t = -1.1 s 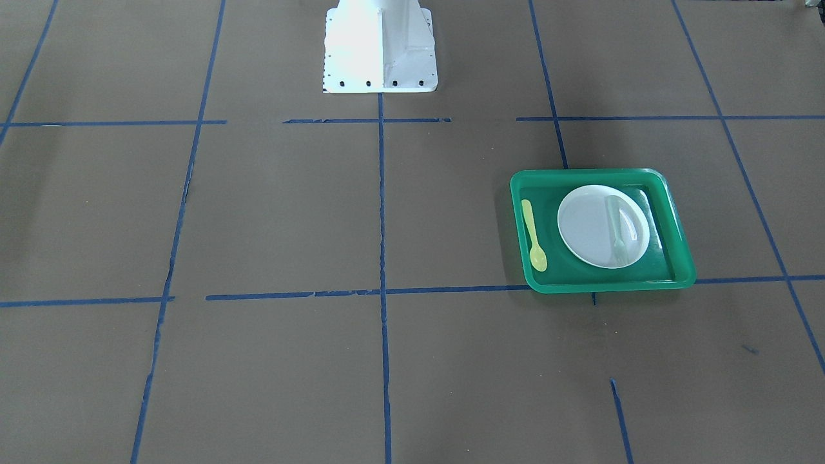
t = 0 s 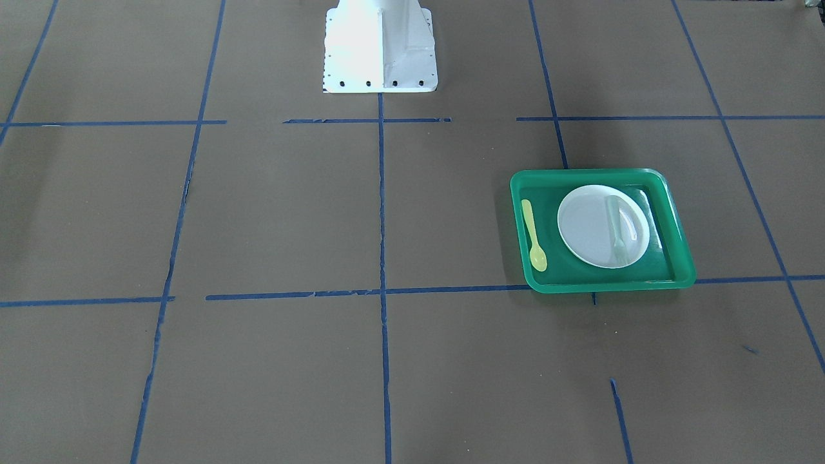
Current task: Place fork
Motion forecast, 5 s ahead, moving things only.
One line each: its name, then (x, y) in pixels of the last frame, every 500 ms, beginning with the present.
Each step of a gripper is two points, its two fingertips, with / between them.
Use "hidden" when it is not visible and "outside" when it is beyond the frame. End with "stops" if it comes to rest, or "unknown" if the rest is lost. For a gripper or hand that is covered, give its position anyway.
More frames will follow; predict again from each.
pale translucent plastic fork: (616, 229) (616, 229) (616, 229) (616, 229) (616, 229) (616, 229) (616, 229) (621, 230) (634, 233) (646, 236) (653, 236)
black robot gripper: outside outside (673, 205)/(722, 214) (643, 211)/(685, 217) (612, 216)/(648, 220) (603, 215)/(636, 220) (602, 214)/(628, 219) (609, 216)/(626, 218) (621, 217)/(636, 219) (634, 218)/(646, 220) (639, 217)/(656, 218)

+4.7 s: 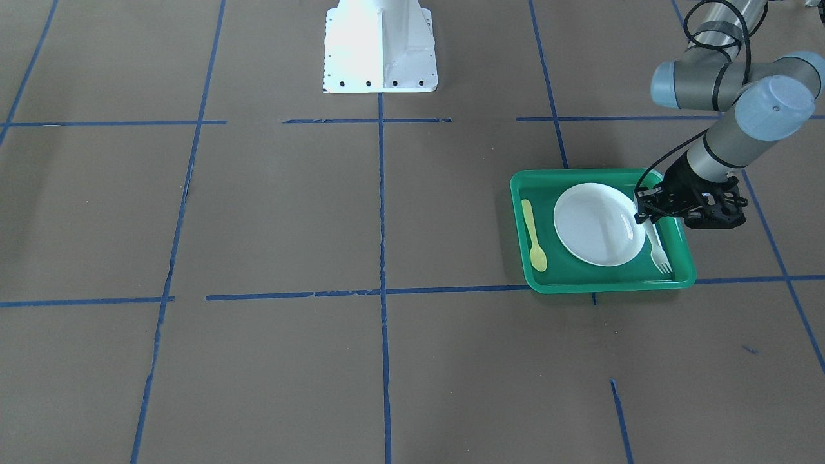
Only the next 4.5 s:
black robot gripper: (639, 219)/(651, 220) (639, 214)/(661, 216) (638, 210)/(671, 211) (681, 204)/(723, 207) (714, 201)/(762, 205) outside outside outside outside outside

